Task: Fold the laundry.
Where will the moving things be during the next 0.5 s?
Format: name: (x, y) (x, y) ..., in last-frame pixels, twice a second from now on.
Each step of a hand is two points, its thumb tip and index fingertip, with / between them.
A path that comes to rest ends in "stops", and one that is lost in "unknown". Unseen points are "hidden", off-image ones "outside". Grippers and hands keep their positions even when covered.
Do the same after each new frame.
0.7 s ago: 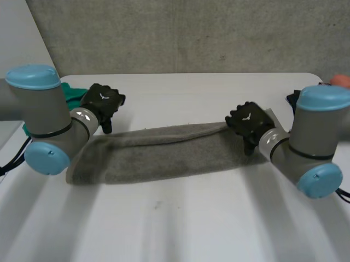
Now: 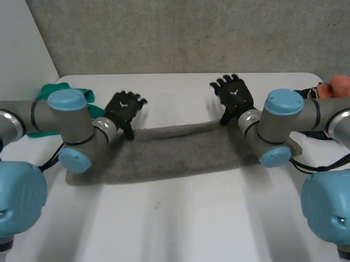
left black-gloved robot hand: (131, 138)/(145, 102) (112, 112)/(126, 68)
right black-gloved robot hand: (222, 123)/(212, 85) (252, 109)/(241, 65)

